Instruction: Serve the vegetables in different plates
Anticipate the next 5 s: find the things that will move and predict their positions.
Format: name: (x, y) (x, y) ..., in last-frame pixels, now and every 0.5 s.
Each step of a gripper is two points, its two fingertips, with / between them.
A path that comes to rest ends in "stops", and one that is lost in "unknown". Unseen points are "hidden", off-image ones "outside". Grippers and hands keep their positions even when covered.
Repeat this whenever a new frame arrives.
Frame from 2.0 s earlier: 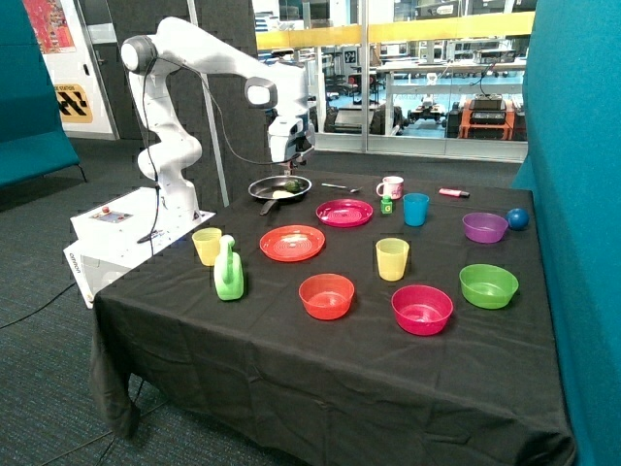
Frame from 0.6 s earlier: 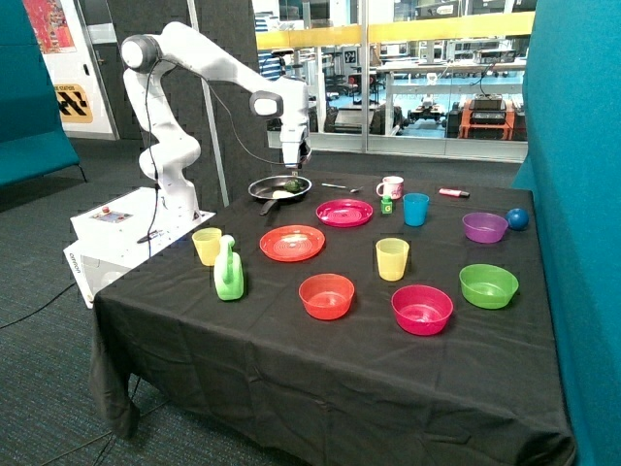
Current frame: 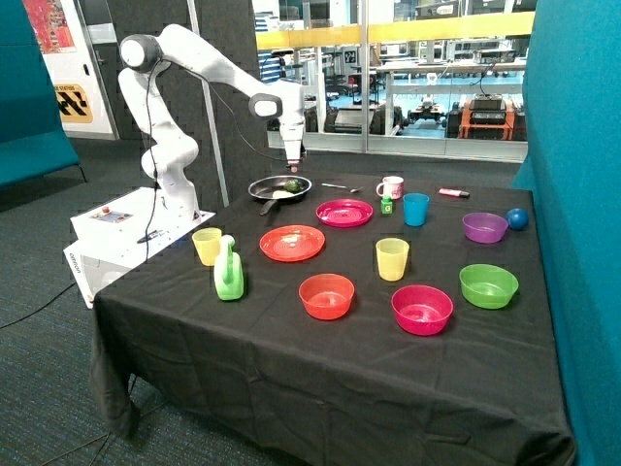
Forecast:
gripper: (295, 171)/(295, 167) (297, 169)/(296, 166) (295, 173)/(293, 167) (292, 177)/(291, 170) (291, 182)/(289, 175) (291, 185)/(289, 179) (291, 187)/(290, 181) (294, 188)/(292, 182) stops

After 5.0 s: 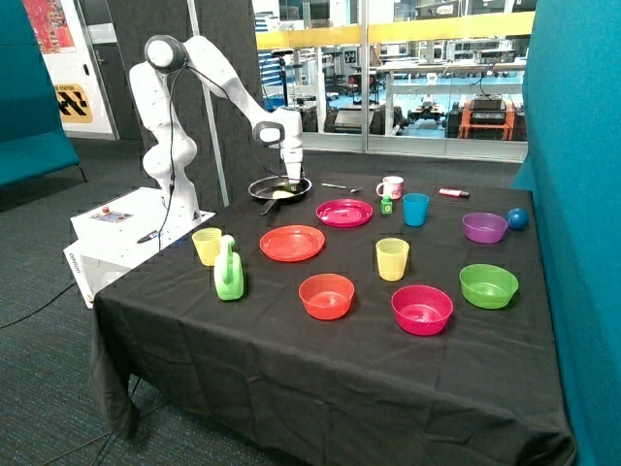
green bell pepper: (292, 186) (292, 186) (292, 186) (292, 184) (294, 177) (295, 169) (294, 168) (291, 173) (286, 187) (283, 203) (282, 218)
gripper: (295, 190)/(293, 185) (294, 190)/(293, 186) (294, 191)/(293, 187) (295, 190)/(294, 186) (296, 181)/(294, 178) (298, 170)/(297, 167) (297, 170)/(297, 166) (290, 177)/(293, 173) (280, 191)/(285, 186) (276, 208)/(283, 202) (276, 222)/(284, 217)

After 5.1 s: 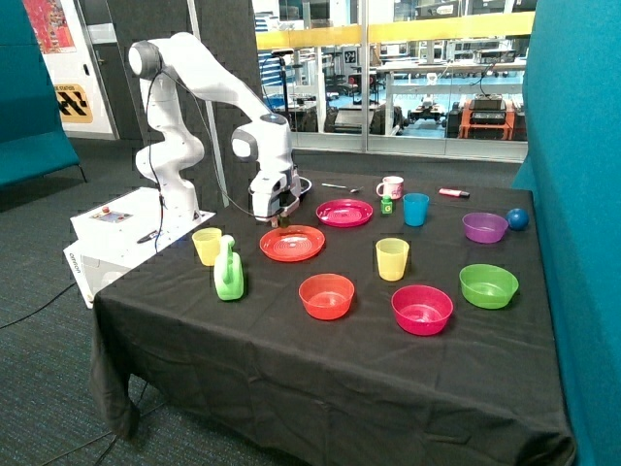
green bell pepper: (282, 221) (287, 229) (288, 232) stops
gripper: (277, 225)/(284, 219) (281, 233)/(288, 226) (281, 235)/(289, 229) (281, 236)/(289, 228) (280, 231)/(287, 223) (279, 219)/(287, 209) (280, 206)/(285, 196) (280, 195)/(284, 186) (278, 185)/(281, 178) (275, 179)/(278, 173) (276, 178)/(280, 172)

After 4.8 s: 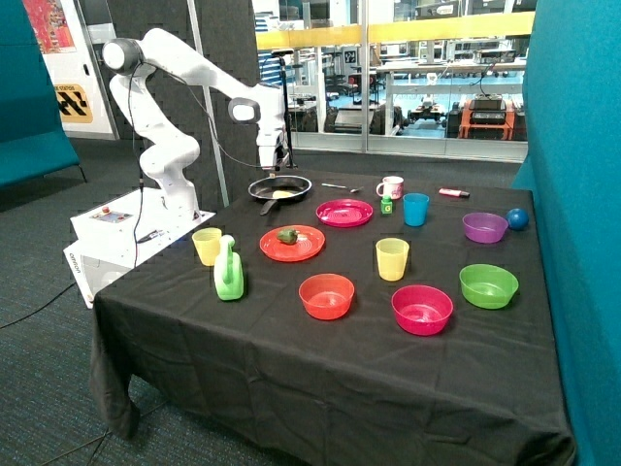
gripper: (274, 178)/(278, 172) (279, 181)/(283, 175) (282, 188)/(286, 182) (281, 193)/(286, 186) (281, 195)/(286, 189) (282, 198)/(286, 191) (282, 200)/(287, 193) stops

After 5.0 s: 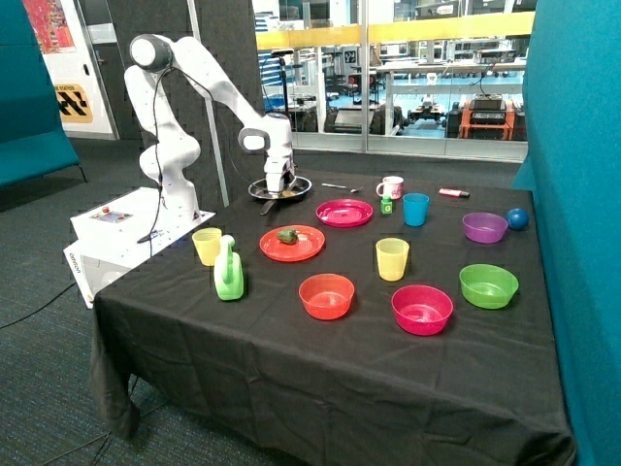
yellow corn cob: (282, 195) (291, 188) (300, 180) (311, 179) (323, 189) (336, 198) (336, 203) (337, 208) stops
gripper: (283, 200)/(285, 197) (285, 187)/(287, 184) (294, 179)/(295, 176) (310, 182)/(311, 179) (324, 191)/(325, 187) (334, 202)/(335, 199) (338, 210)/(340, 206) (339, 211)/(341, 207) (339, 211)/(341, 203) (335, 208)/(338, 199) (325, 201)/(327, 192)

